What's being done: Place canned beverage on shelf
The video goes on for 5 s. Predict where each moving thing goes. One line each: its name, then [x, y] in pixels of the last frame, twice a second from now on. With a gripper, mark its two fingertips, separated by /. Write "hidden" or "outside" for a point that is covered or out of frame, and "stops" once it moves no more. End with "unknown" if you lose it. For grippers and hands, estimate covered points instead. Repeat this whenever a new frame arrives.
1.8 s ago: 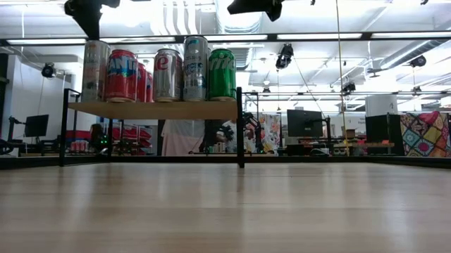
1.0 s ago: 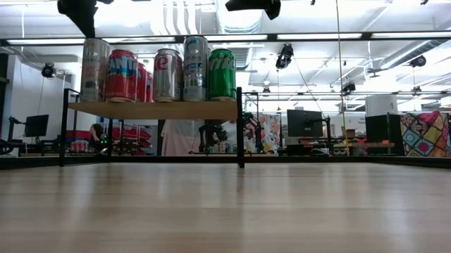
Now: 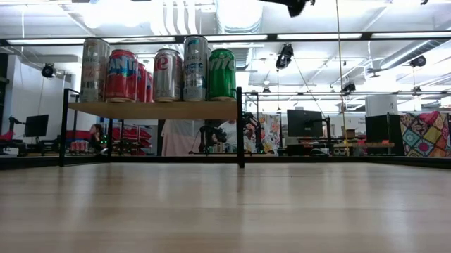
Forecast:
robot's left gripper: outside outside outside outside [72, 16]/[72, 16] [76, 49]/[76, 49] [94, 49]/[94, 49] [115, 34]/[115, 34] [142, 51]/[142, 51] [152, 55]/[152, 55] [160, 63]/[160, 63]
robot's right gripper: outside outside [272, 20]/[272, 20] [274, 38]/[274, 38] [280, 52]/[280, 52] [281, 52]/[281, 52] [280, 51]/[280, 51] [267, 28]/[267, 28] [266, 20]/[266, 20] [266, 22]/[266, 22] [267, 25]/[267, 25]

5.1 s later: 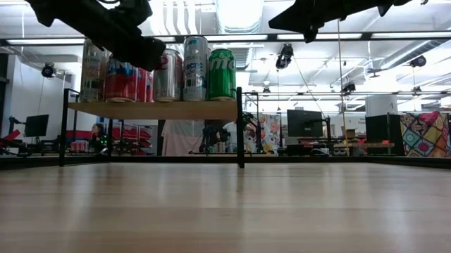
robot's left gripper: [160, 65]/[160, 65] [162, 71]/[162, 71] [167, 50]/[167, 50] [155, 31]/[155, 31] [156, 42]/[156, 42] [160, 49]/[160, 49] [162, 49]/[162, 49] [162, 45]/[162, 45] [162, 48]/[162, 48] [162, 45]/[162, 45] [166, 46]/[166, 46]

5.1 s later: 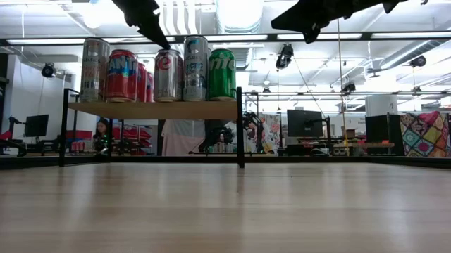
robot's left gripper: [167, 48]/[167, 48] [160, 41]/[160, 41] [159, 49]/[159, 49] [160, 49]/[160, 49] [160, 50]/[160, 50] [162, 45]/[162, 45] [165, 48]/[165, 48] [165, 49]/[165, 49] [167, 41]/[167, 41] outside outside
robot's right gripper: [270, 25]/[270, 25] [270, 27]/[270, 27] [270, 26]/[270, 26] [270, 26]/[270, 26] [270, 27]/[270, 27] [271, 27]/[271, 27] [271, 26]/[271, 26] [271, 24]/[271, 24] [271, 24]/[271, 24] [266, 17]/[266, 17] [246, 21]/[246, 21]

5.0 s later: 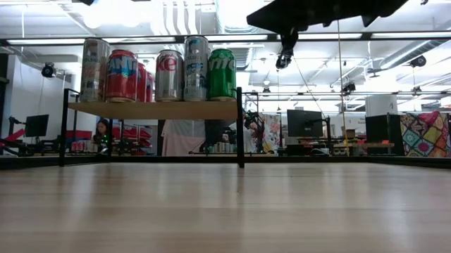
robot's left gripper: outside outside outside outside outside [84, 2]/[84, 2] [89, 24]/[89, 24] [67, 30]/[67, 30] [87, 44]/[87, 44] stops
robot's right gripper: [246, 21]/[246, 21] [228, 8]/[228, 8] [230, 1]/[230, 1] [243, 12]/[243, 12] [263, 19]/[263, 19] [286, 28]/[286, 28] [315, 28]/[315, 28] [338, 41]/[338, 41] [337, 51]/[337, 51] [338, 65]/[338, 65] [348, 79]/[348, 79]

